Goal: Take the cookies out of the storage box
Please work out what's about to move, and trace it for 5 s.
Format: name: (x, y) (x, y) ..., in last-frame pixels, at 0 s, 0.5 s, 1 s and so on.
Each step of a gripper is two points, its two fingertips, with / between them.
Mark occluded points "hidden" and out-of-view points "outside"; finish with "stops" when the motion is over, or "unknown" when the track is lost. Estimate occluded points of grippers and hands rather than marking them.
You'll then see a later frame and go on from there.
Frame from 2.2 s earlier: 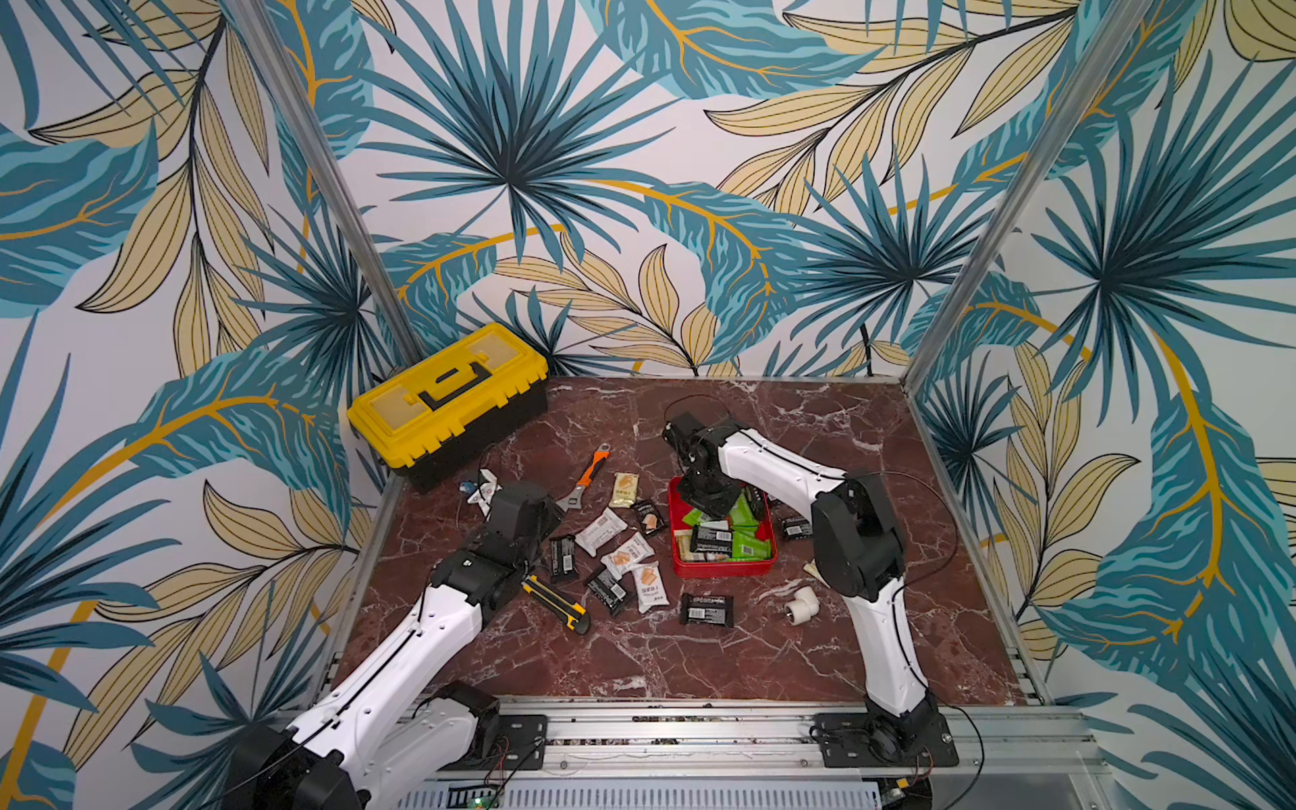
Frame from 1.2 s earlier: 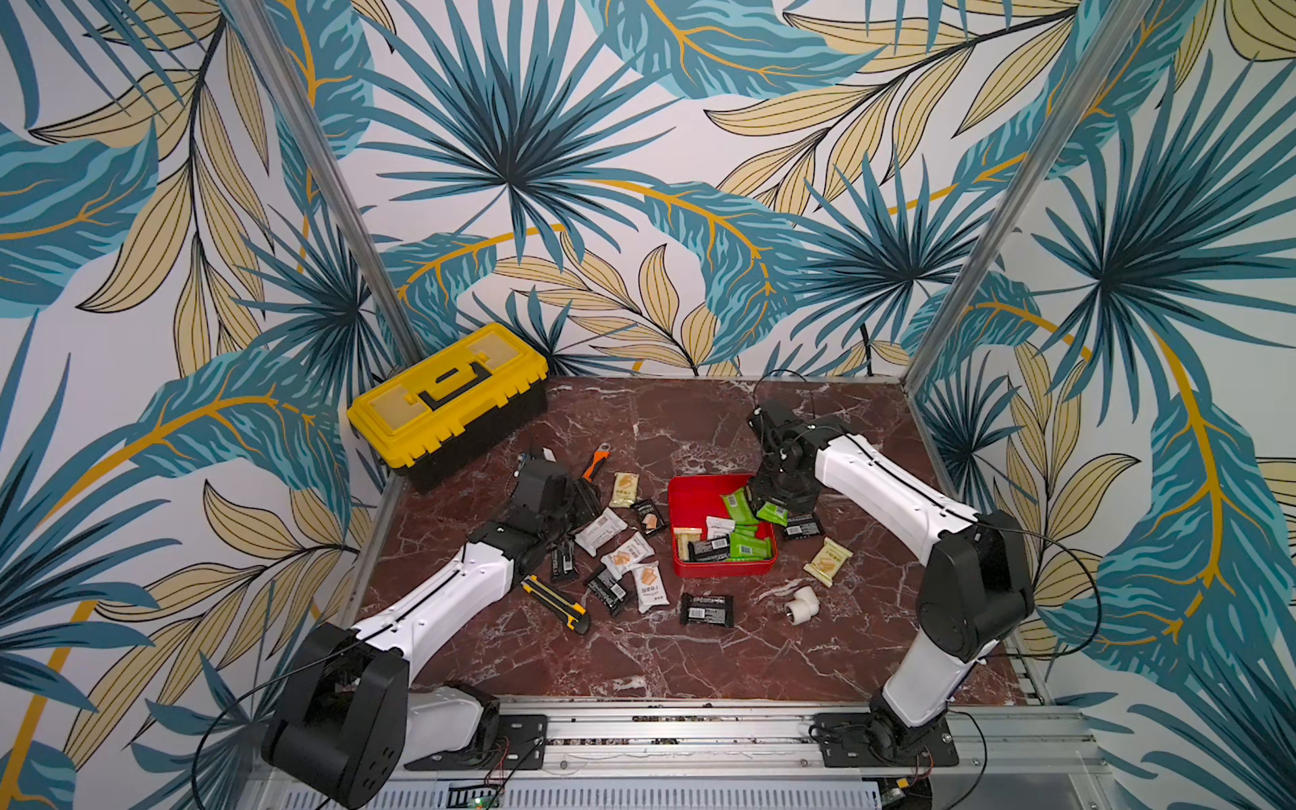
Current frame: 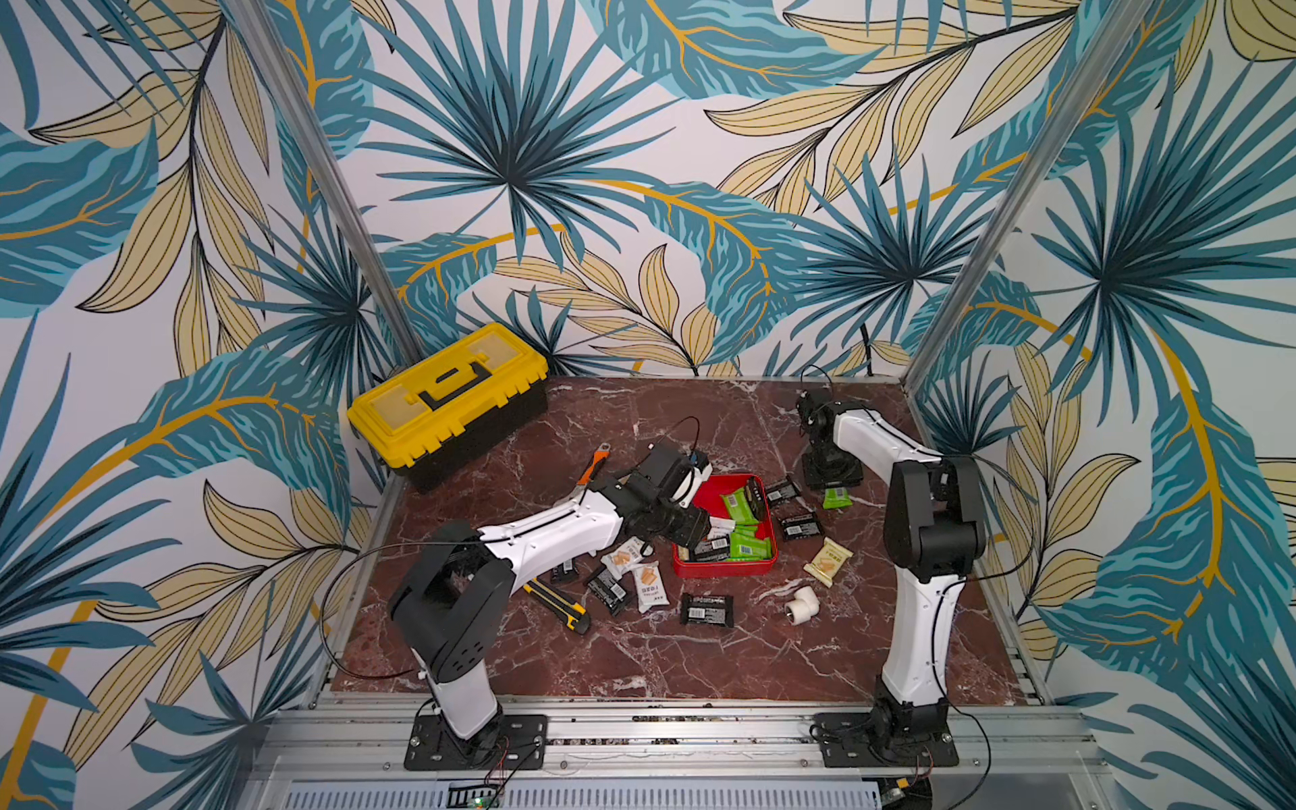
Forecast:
left gripper: (695, 547)/(707, 526) (701, 557)/(723, 543) (697, 560)/(722, 551) (697, 563)/(721, 555) (699, 562)/(721, 558) (701, 566)/(721, 560) (700, 559)/(722, 552) (699, 549)/(724, 536) (674, 534)/(696, 518) (644, 517)/(659, 500) (618, 504)/(628, 485)
right gripper: (828, 488)/(840, 488) (818, 476)/(848, 476) (819, 467)/(848, 476) (816, 482)/(842, 496) (814, 480)/(841, 494) (816, 480)/(842, 494) (811, 479)/(838, 495) (798, 485)/(825, 499) (772, 498)/(797, 511) (743, 514)/(766, 524) (718, 526)/(739, 535)

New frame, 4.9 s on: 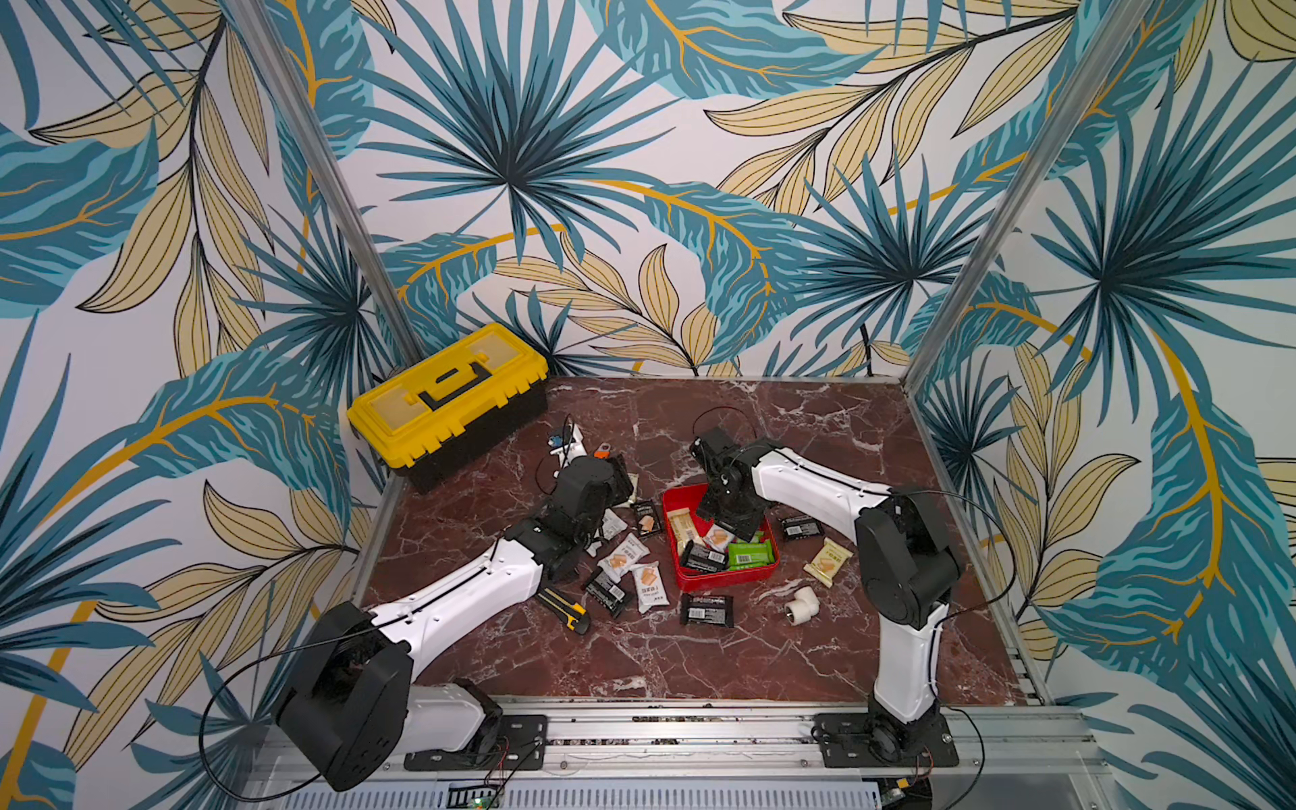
white and orange cookie packet: (719, 539) (716, 539) (717, 527) (719, 512) (745, 474) (767, 464) (768, 463) (761, 467) (761, 466) hidden hidden
left gripper: (620, 504)/(630, 486) (613, 501)/(623, 483) (611, 499)/(621, 481) (610, 498)/(620, 480) (605, 496)/(616, 478) (605, 500)/(616, 482) (618, 507)/(628, 489) (629, 513)/(637, 492) (638, 516)/(647, 495) (649, 523)/(658, 501) (644, 526)/(652, 505)
right gripper: (719, 526)/(741, 535) (712, 526)/(729, 535) (713, 516)/(728, 523) (717, 502)/(729, 508) (745, 466)/(757, 470) (763, 456)/(776, 458) (762, 457)/(774, 459) (755, 460)/(772, 461) (745, 457)/(771, 461) (705, 502)/(732, 504) (685, 526)/(710, 526)

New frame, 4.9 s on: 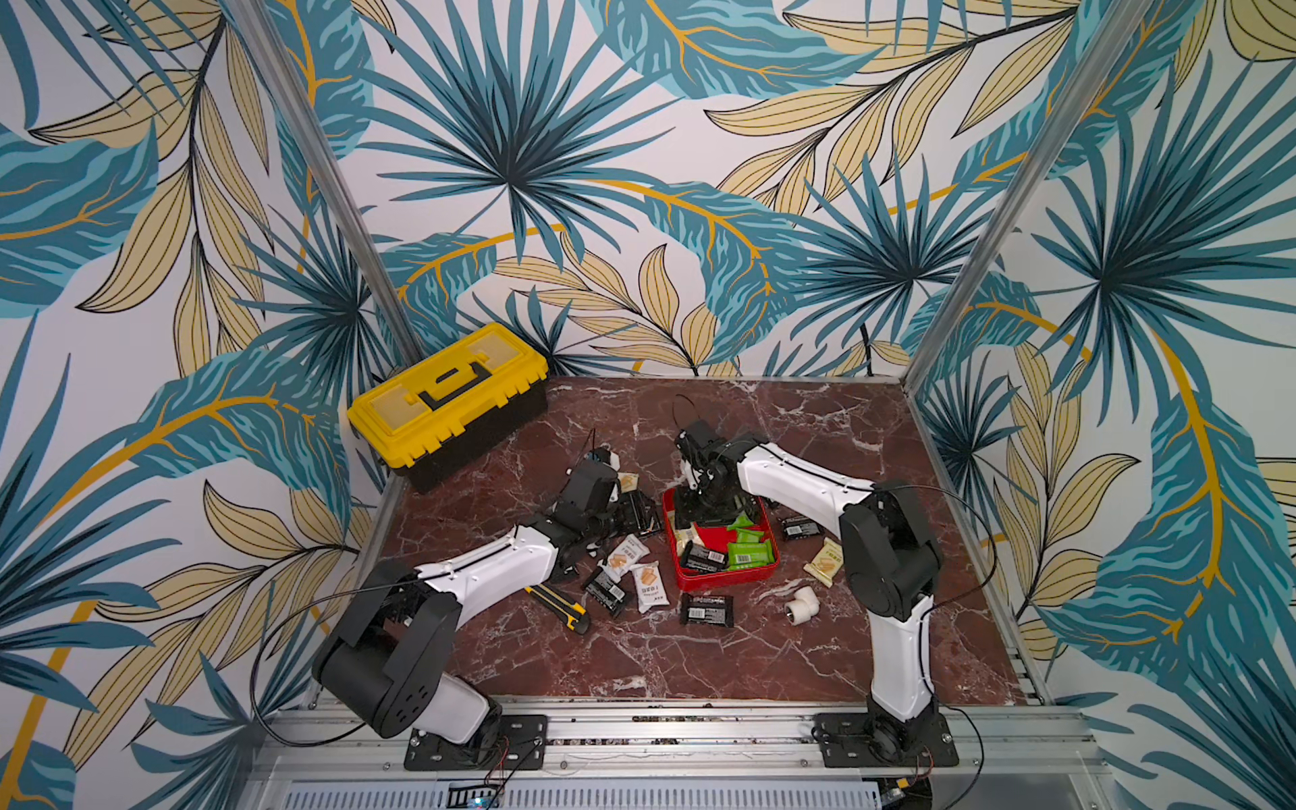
cream cookie packet: (684, 531) (688, 535) (701, 535) (701, 529) (729, 512) (787, 524) (845, 536) (871, 541) stops
left gripper: (646, 526)/(654, 504) (636, 526)/(644, 506) (632, 526)/(640, 506) (630, 529)/(638, 508) (630, 529)/(638, 508) (665, 533)/(678, 514) (704, 537)/(720, 520) (721, 540)/(741, 524) (721, 533)/(743, 523) (724, 526)/(746, 518) (729, 525)/(749, 516)
right gripper: (684, 524)/(711, 524) (686, 531)/(707, 531) (695, 531)/(707, 529) (695, 522)/(707, 522) (723, 506)/(735, 506) (782, 517)/(794, 521) (841, 527)/(853, 535) (865, 529)/(879, 541) (869, 508)/(891, 528) stops

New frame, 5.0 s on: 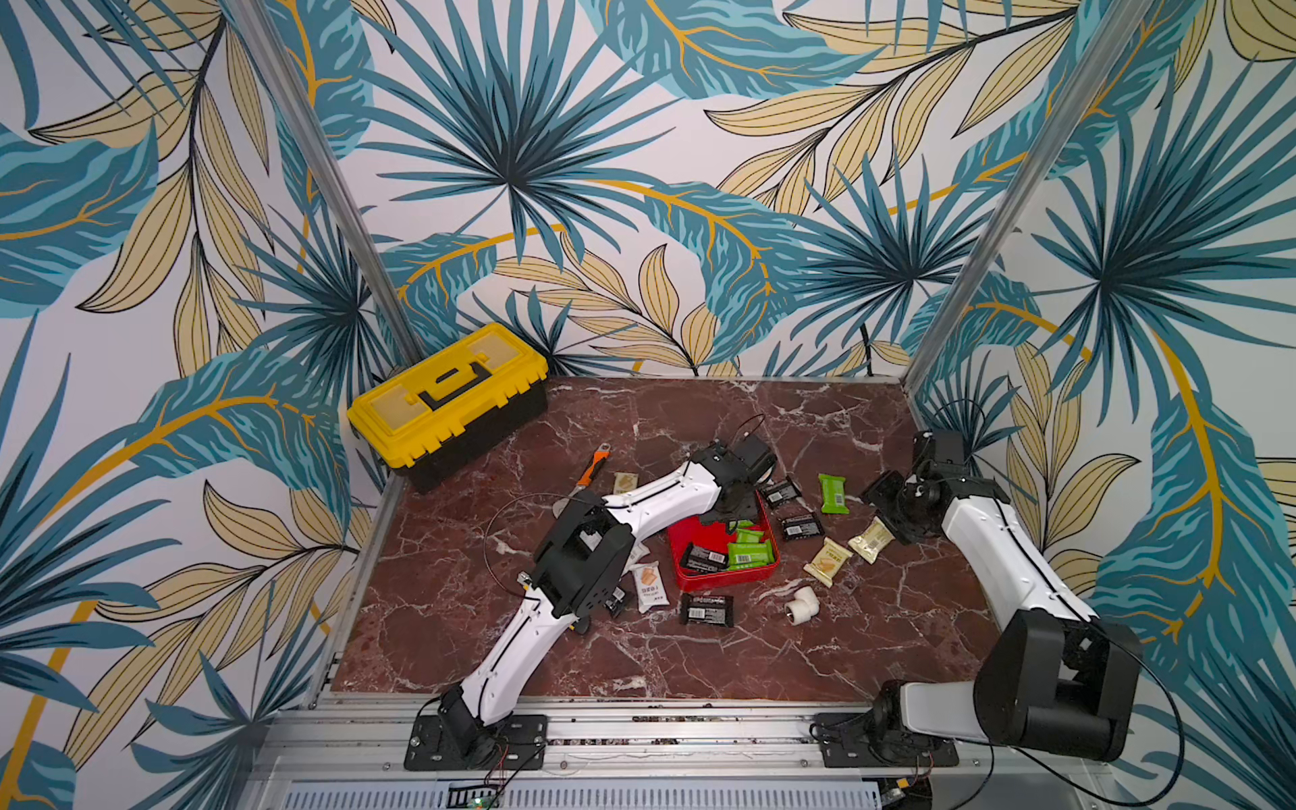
left gripper: (729, 524)/(749, 516) (731, 522)/(747, 516) (729, 518)/(739, 514) (729, 518)/(738, 514) (727, 516)/(735, 512) (698, 481)/(706, 477) (660, 459)/(668, 457) (654, 480)/(663, 478) (649, 477)/(670, 474) (638, 487)/(658, 482) (627, 497)/(646, 489)
right gripper: (867, 500)/(891, 524) (867, 500)/(891, 524) (865, 504)/(889, 529) (865, 504)/(889, 529) (863, 504)/(887, 529) (820, 502)/(843, 523) (784, 500)/(806, 518) (760, 498)/(782, 514) (739, 501)/(763, 513) (732, 510)/(757, 515) (726, 519)/(750, 518)

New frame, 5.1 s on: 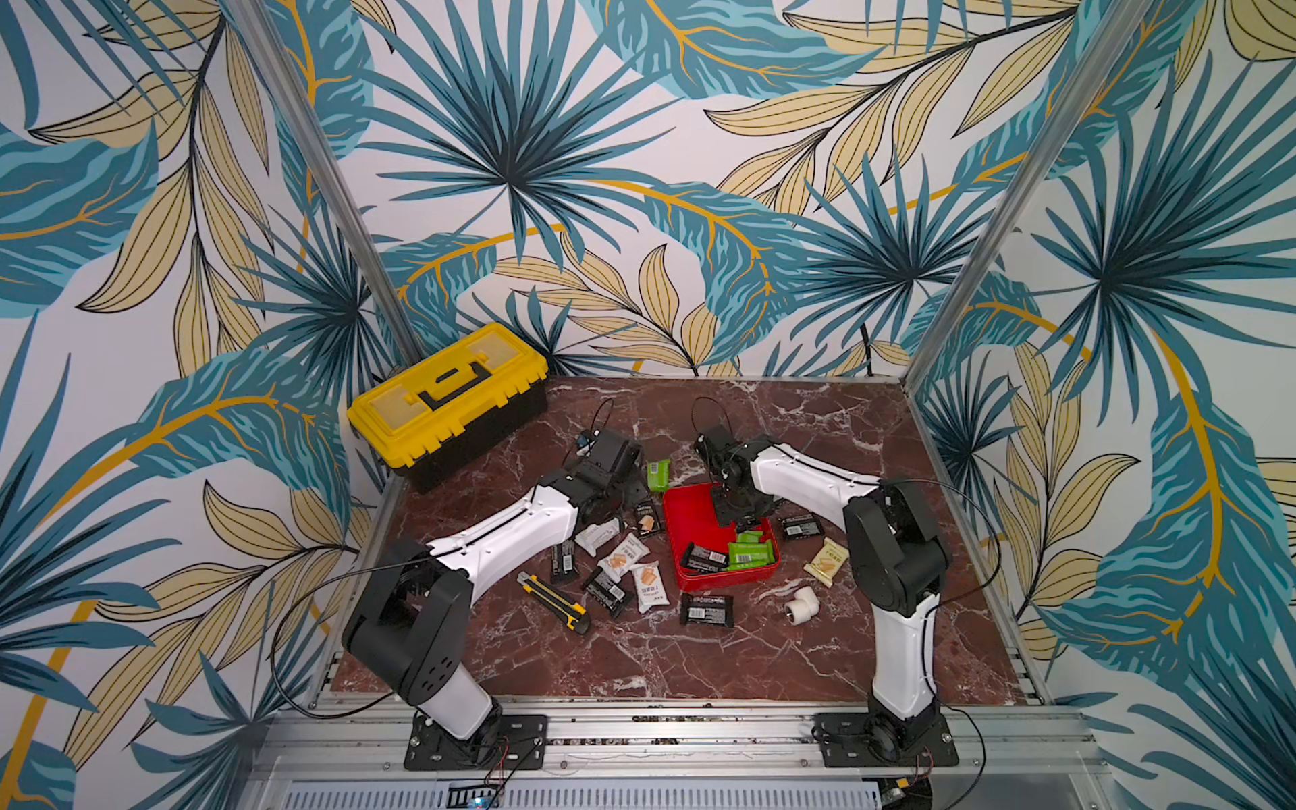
black cookie packet: (741, 512) (737, 515) (732, 517) (730, 518) (738, 524) (753, 563) (759, 620) stops
left gripper: (626, 498)/(644, 490) (626, 499)/(644, 491) (626, 500)/(644, 492) (626, 500)/(644, 492) (626, 501)/(644, 492) (629, 503)/(646, 495) (633, 507)/(649, 497) (637, 514)/(653, 500) (632, 519)/(645, 501) (611, 524)/(623, 506) (607, 524)/(619, 506)
right gripper: (725, 520)/(749, 518) (725, 519)/(744, 516) (725, 518)/(738, 514) (724, 516)/(736, 512) (732, 522)/(744, 518) (747, 561)/(759, 557) (753, 621)/(765, 617) (746, 629)/(765, 625) (728, 593)/(756, 590) (694, 553)/(718, 547) (696, 553)/(715, 546)

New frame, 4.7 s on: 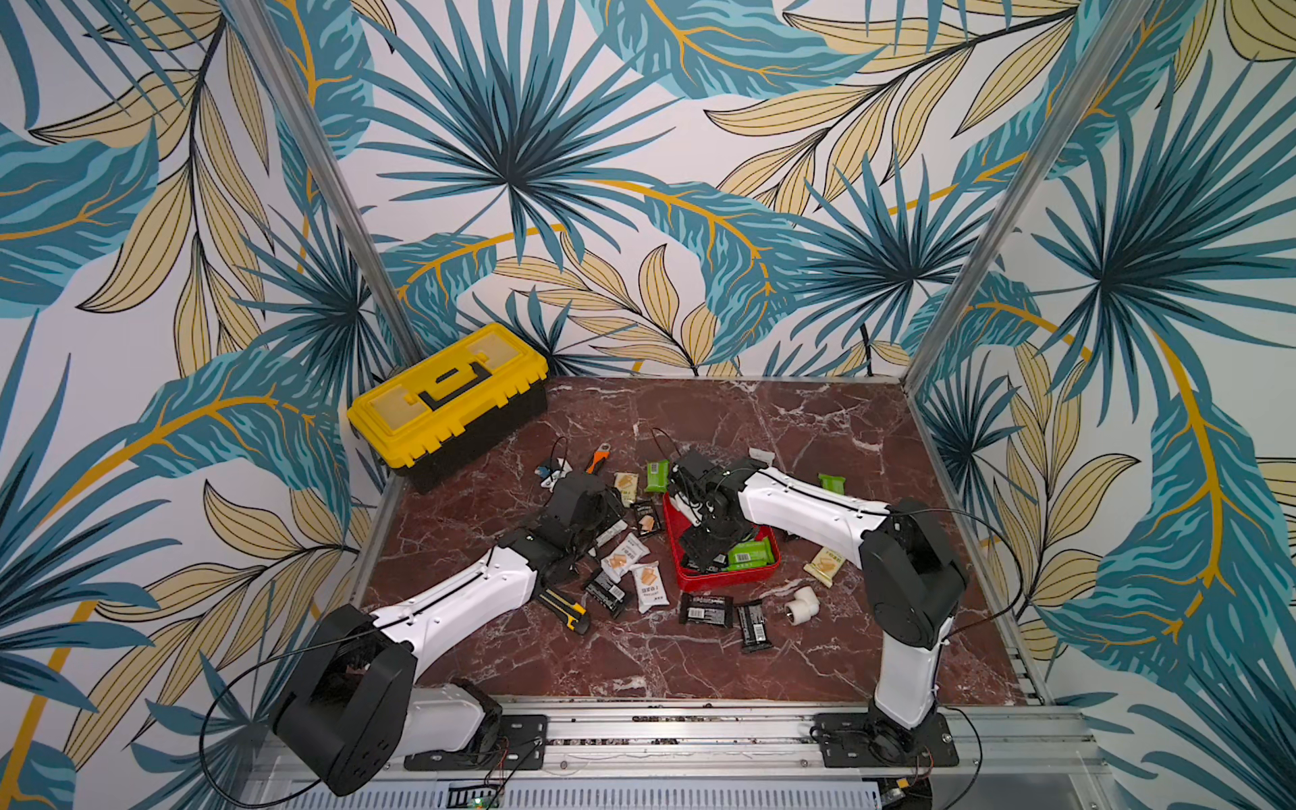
black cookie packet: (703, 559) (706, 552) (707, 549) (707, 549) (707, 548) (707, 546) (708, 530) (717, 488) (723, 460) (721, 469) (721, 470)
left gripper: (608, 524)/(620, 506) (606, 524)/(618, 506) (605, 524)/(618, 506) (605, 524)/(618, 506) (605, 524)/(618, 506) (604, 524)/(616, 506) (603, 524)/(616, 506) (608, 521)/(619, 501) (627, 514)/(635, 492) (663, 533)/(672, 509) (695, 552)/(711, 532)
right gripper: (693, 555)/(715, 549) (698, 552)/(715, 544) (701, 551)/(714, 543) (701, 551)/(713, 543) (701, 550)/(713, 541) (701, 548)/(713, 539) (703, 532)/(715, 525) (712, 488)/(724, 484) (717, 458)/(729, 456) (714, 465)/(727, 463) (715, 457)/(738, 456)

